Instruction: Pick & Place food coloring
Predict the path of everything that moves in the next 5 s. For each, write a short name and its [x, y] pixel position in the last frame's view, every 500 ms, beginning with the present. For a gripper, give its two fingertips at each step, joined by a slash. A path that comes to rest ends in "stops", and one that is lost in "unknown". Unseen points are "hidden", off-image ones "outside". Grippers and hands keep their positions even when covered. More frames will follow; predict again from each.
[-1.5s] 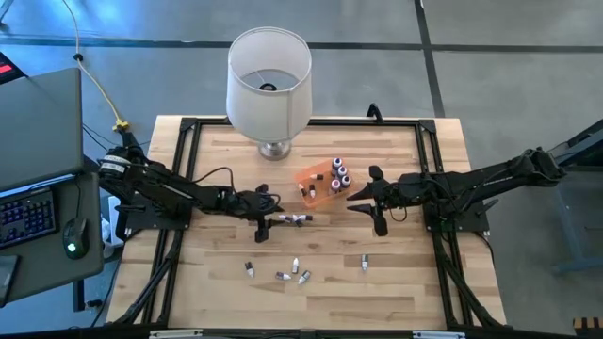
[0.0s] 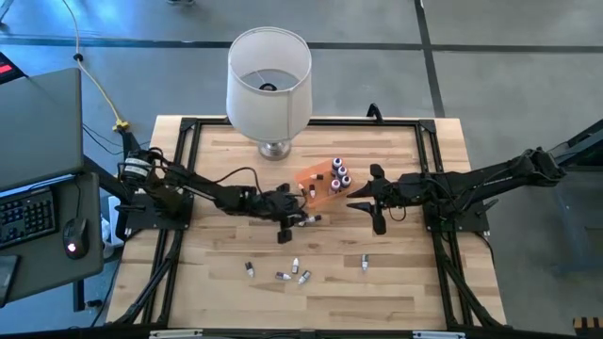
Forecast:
small white-capped food coloring bottle: [301, 223] hidden hidden hidden hidden hidden hidden hidden hidden [317, 180] [317, 180]
robot's left gripper: [307, 213]/[307, 218] [319, 182]/[320, 187] [314, 182]/[316, 192] [304, 211]/[306, 220] [301, 211]/[306, 220] [300, 215]/[304, 224] [300, 218]/[302, 222] [313, 190]/[314, 194] [314, 179]/[317, 187] [297, 182]/[299, 191] [274, 199]/[275, 210]
robot's right gripper: [347, 204]/[347, 197] [347, 204]/[347, 197] [347, 204]/[347, 197] [347, 204]/[347, 197] [347, 204]/[347, 197] [347, 204]/[347, 197] [347, 204]/[347, 197] [347, 204]/[347, 197] [347, 204]/[347, 197] [340, 219]/[339, 212] [330, 232]/[327, 224]

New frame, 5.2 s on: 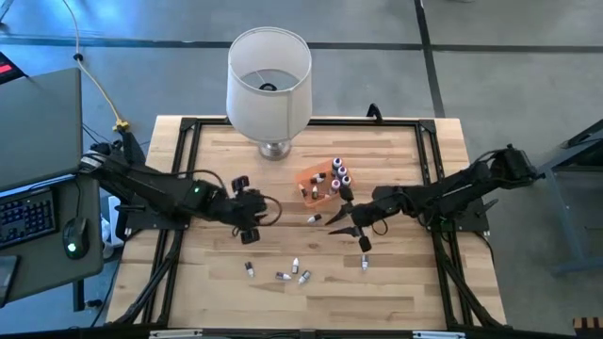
small gray-labeled food coloring bottle: [365, 262] [365, 262] [365, 262] hidden hidden hidden [412, 273] hidden hidden hidden hidden
robot's left gripper: [266, 203]/[268, 213] [268, 215]/[268, 225] [272, 216]/[272, 227] stops
robot's right gripper: [328, 234]/[326, 226] [356, 274]/[350, 269] [364, 272]/[359, 267] [360, 267]/[354, 262] [411, 272]/[410, 265] [425, 271]/[430, 268] [418, 272]/[422, 268] [400, 273]/[402, 268] [408, 275]/[411, 269] [407, 271]/[410, 266] [402, 268]/[404, 265]

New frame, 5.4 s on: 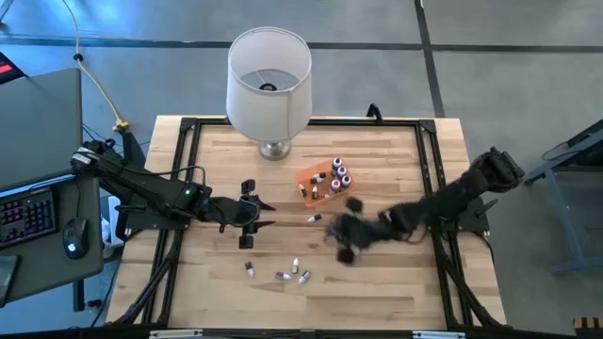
small gray-labeled food coloring bottle: [329, 236] hidden hidden [317, 185] stops
robot's left gripper: [276, 210]/[276, 222] [278, 212]/[277, 223] [276, 225]/[274, 236] [261, 245]/[256, 254] [250, 263]/[243, 271] [253, 263]/[247, 270] [255, 265]/[251, 269] [277, 236]/[276, 241] [313, 182]/[314, 187] [317, 178]/[319, 183] [317, 176]/[320, 185]
robot's right gripper: [328, 231]/[329, 228] [309, 181]/[311, 177] [307, 185]/[309, 178] [305, 197]/[307, 188] [308, 204]/[309, 196] [308, 205]/[309, 196] [308, 205]/[309, 196] [332, 199]/[334, 190] [345, 196]/[348, 188] stops

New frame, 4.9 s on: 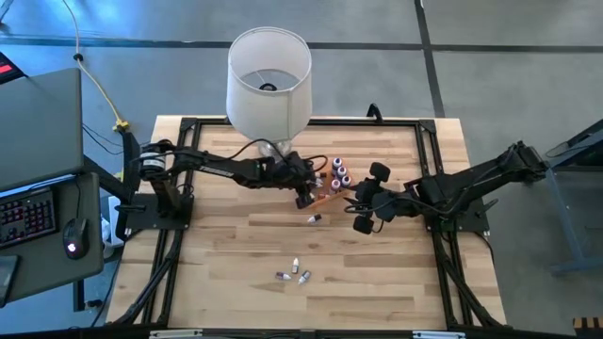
small dark food coloring bottle: [314, 218] [314, 218] hidden hidden hidden hidden hidden hidden hidden hidden [312, 189]
robot's left gripper: [315, 176]/[318, 186] [297, 177]/[299, 186] [271, 176]/[274, 186] [270, 175]/[273, 185] [270, 175]/[273, 185] [270, 175]/[273, 185] [270, 174]/[273, 185] [273, 182]/[275, 192] [281, 215]/[280, 226] [277, 266]/[274, 276] [284, 268]/[281, 279]
robot's right gripper: [345, 197]/[348, 189] [339, 209]/[341, 200] [315, 222]/[314, 214] [316, 220]/[315, 212] [318, 221]/[317, 214] [317, 219]/[316, 214] [311, 191]/[312, 186] [316, 179]/[317, 173] stops

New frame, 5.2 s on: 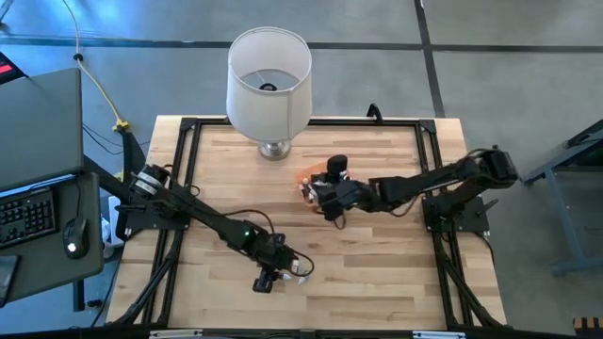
small purple food coloring bottle: [283, 276] [283, 276] [283, 276] [292, 263] [305, 249] hidden hidden hidden [317, 195] stops
small maroon food coloring bottle: [296, 266] [296, 266] [296, 267] [301, 257] [306, 247] [301, 250] stops
robot's left gripper: [284, 269]/[281, 279] [285, 271]/[283, 281] [285, 270]/[283, 280] [287, 270]/[286, 273] [291, 232]/[291, 236] [313, 182]/[314, 186] [318, 182]/[319, 192] [289, 179]/[293, 189] [250, 197]/[255, 208] [239, 210]/[243, 220] [253, 208]/[255, 219]
robot's right gripper: [312, 183]/[313, 175] [329, 169]/[331, 161] [330, 171]/[333, 163] [330, 173]/[332, 164] [331, 174]/[334, 165] [338, 171]/[340, 163] [347, 160]/[350, 153] [347, 162]/[351, 155] [335, 214]/[335, 204] [314, 239]/[311, 232] [305, 257]/[300, 251]

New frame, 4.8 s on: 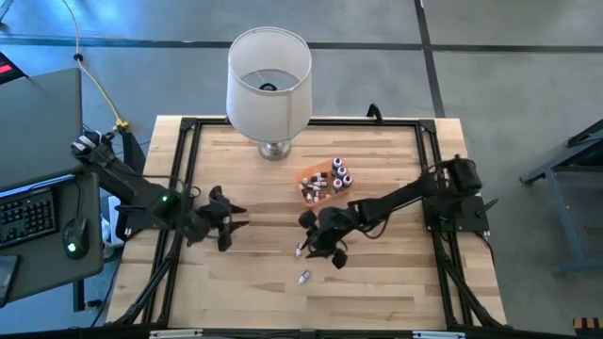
robot's left gripper: [247, 211]/[249, 222] [260, 203]/[261, 213] stops
robot's right gripper: [307, 257]/[302, 251] [300, 253]/[296, 246] [298, 252]/[294, 246] [298, 247]/[295, 242] [292, 216]/[291, 211] [311, 181]/[312, 177] [311, 183]/[311, 178] [312, 173]/[313, 168] [316, 183]/[317, 178] [313, 186]/[314, 178] [304, 217]/[302, 207]

